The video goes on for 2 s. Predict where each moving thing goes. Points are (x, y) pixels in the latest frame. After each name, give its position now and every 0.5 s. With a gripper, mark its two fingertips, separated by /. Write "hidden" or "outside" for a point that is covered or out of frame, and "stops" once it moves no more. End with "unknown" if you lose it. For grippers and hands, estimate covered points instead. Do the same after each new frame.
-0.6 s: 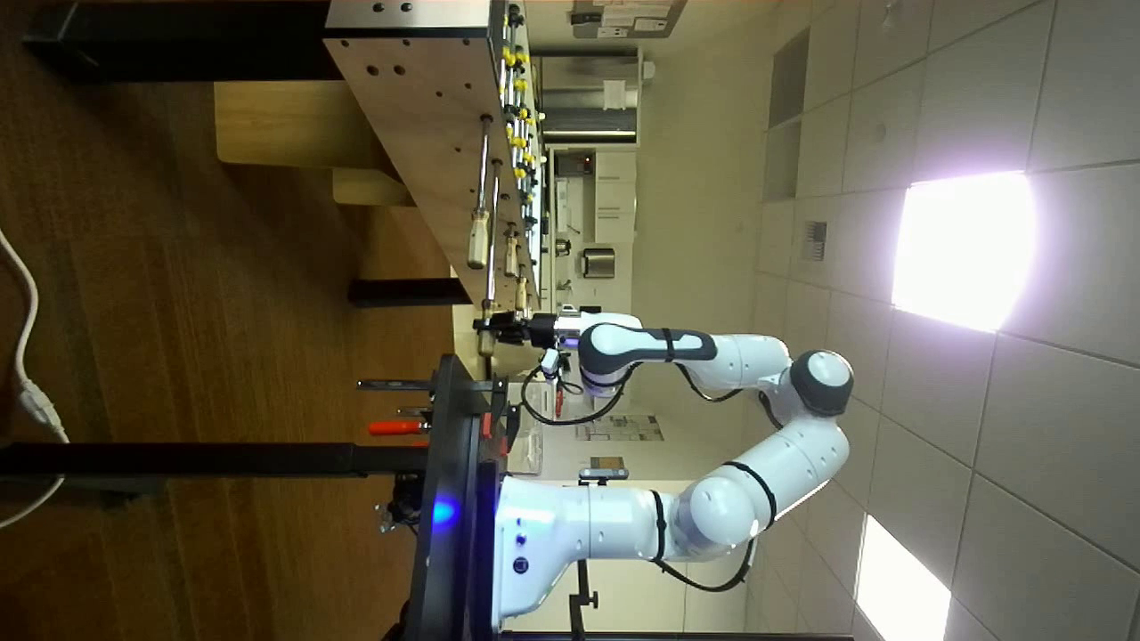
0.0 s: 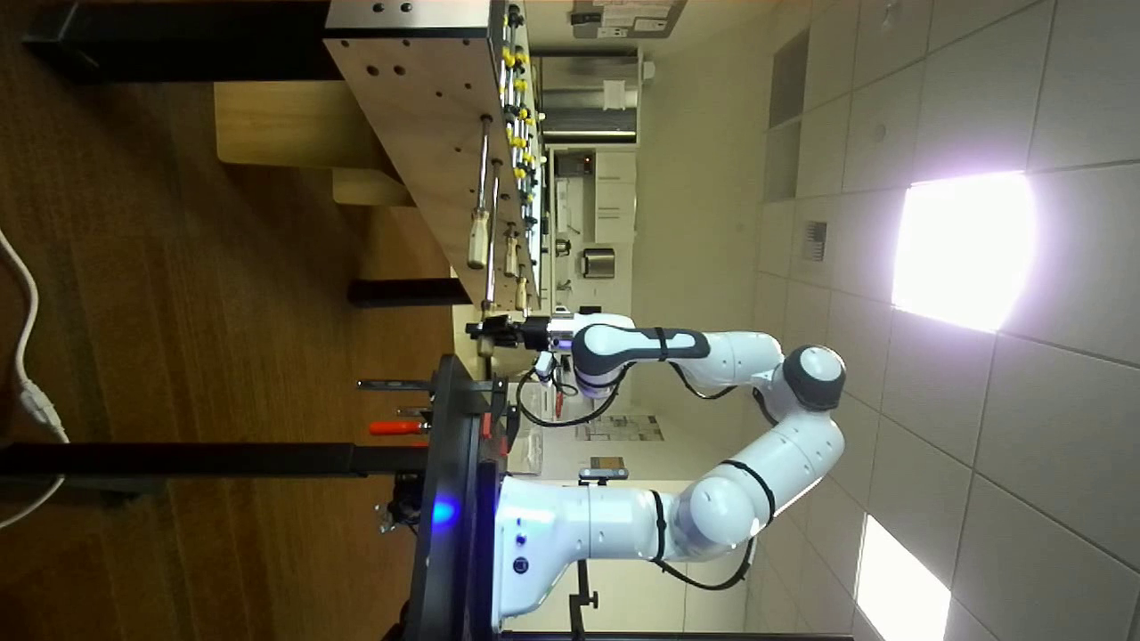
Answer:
gripper: (472, 334)/(468, 329) (478, 329)/(470, 321) (515, 282)/(503, 274) (573, 228)/(562, 212) (647, 199)/(648, 172)

